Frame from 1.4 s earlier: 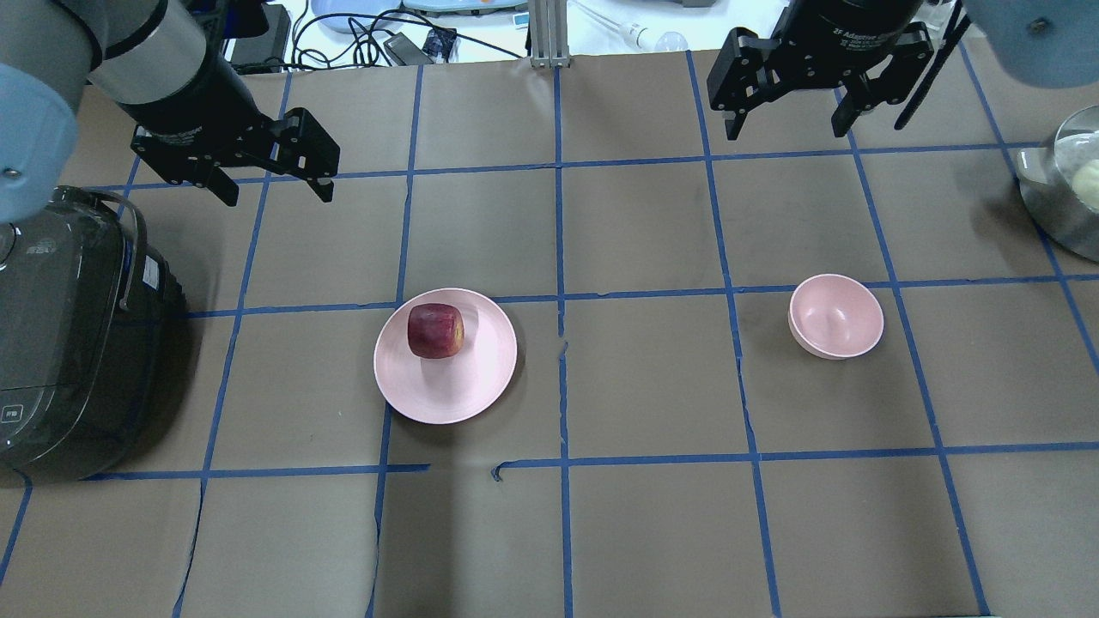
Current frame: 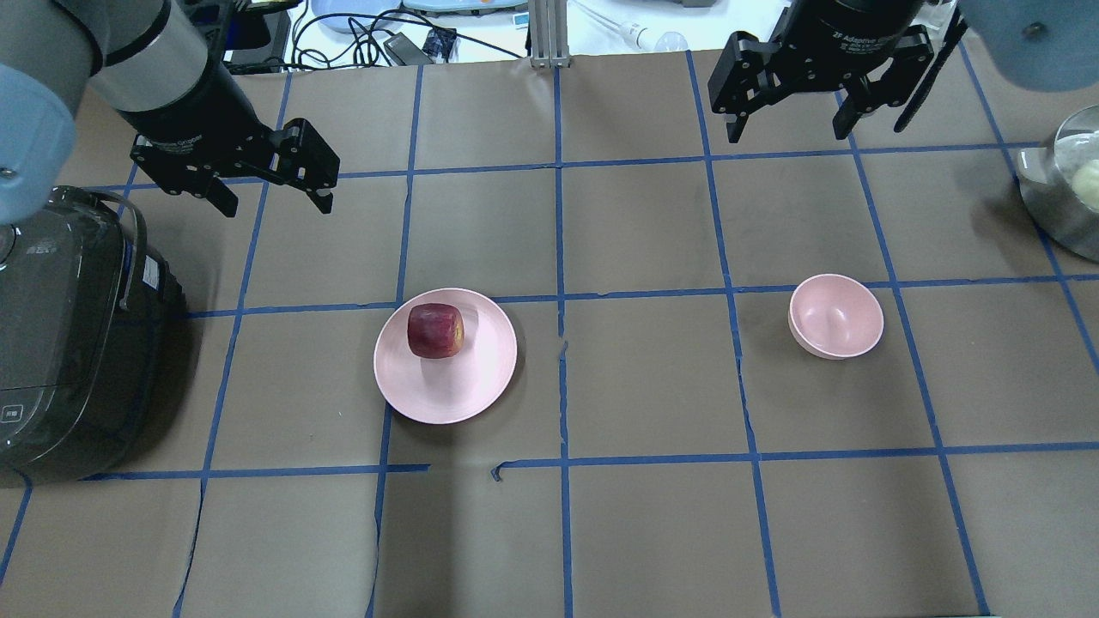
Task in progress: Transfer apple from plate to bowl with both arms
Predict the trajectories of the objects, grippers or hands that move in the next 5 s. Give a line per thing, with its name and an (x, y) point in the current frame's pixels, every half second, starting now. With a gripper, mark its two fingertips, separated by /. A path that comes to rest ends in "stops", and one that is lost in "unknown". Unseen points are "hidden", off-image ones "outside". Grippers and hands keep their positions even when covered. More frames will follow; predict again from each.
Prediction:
dark red apple: (436, 330) (436, 330) (436, 330) (436, 330) (436, 330) (436, 330) (436, 330) (436, 327) (437, 297) (451, 271) (509, 259)
small pink bowl: (835, 316) (835, 316) (835, 316) (835, 316) (835, 316) (835, 316) (834, 317) (819, 320) (737, 316) (672, 315) (659, 324)
robot's left gripper: (239, 211)/(327, 207) (240, 213)/(327, 208) (254, 229)/(338, 224) (278, 254)/(356, 250) (305, 265)/(377, 261) (366, 296)/(431, 293) (403, 332)/(462, 329) (414, 343)/(468, 339) (416, 322)/(463, 319) (428, 276)/(478, 273) (490, 273)/(542, 262)
robot's right gripper: (735, 132)/(832, 131) (734, 132)/(831, 131) (735, 134)/(832, 133) (737, 140)/(833, 138) (805, 167)/(889, 162) (848, 263)/(916, 260) (847, 320)/(890, 316) (866, 314)/(870, 314) (805, 300)/(808, 301) (705, 318)/(708, 319) (691, 320)/(708, 321)

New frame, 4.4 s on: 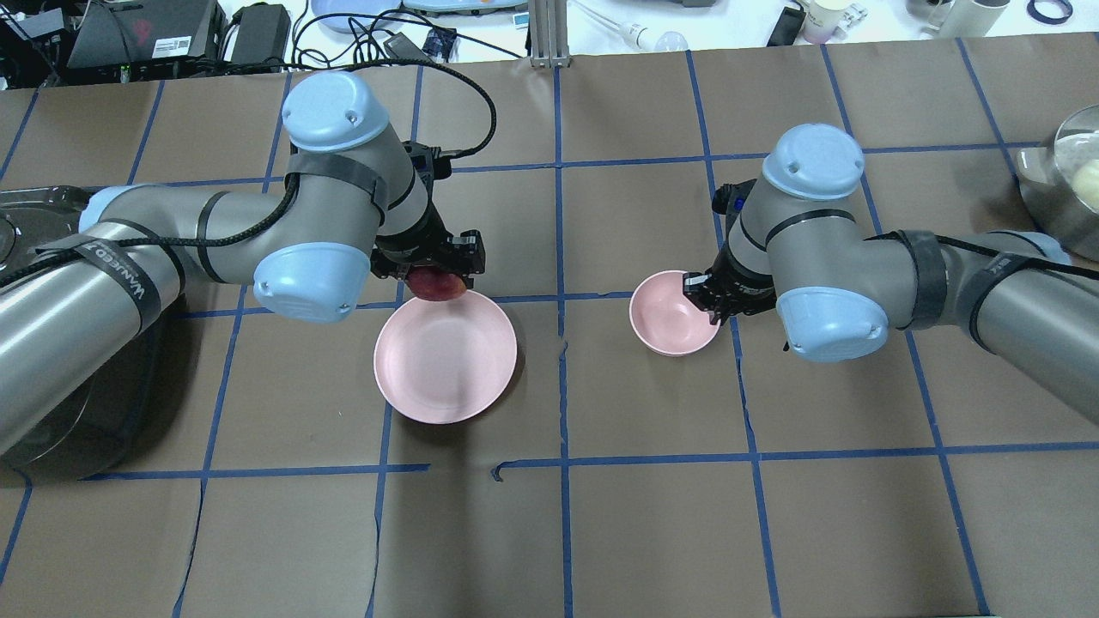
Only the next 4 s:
dark red apple: (438, 275) (496, 259) (551, 266) (605, 276) (645, 298) (660, 321) stops
robot's left gripper: (419, 287)/(468, 284) (476, 269)/(527, 259) (529, 284)/(580, 269) (586, 292)/(633, 269) (626, 311)/(668, 285) (636, 329)/(679, 301) (619, 307)/(677, 277) (497, 261)/(564, 247) (291, 186)/(371, 182)
robot's right gripper: (718, 314)/(721, 315) (695, 323)/(700, 324) (695, 268)/(749, 272) (726, 161)/(818, 164) (736, 127)/(834, 128) (729, 102)/(823, 102) stops

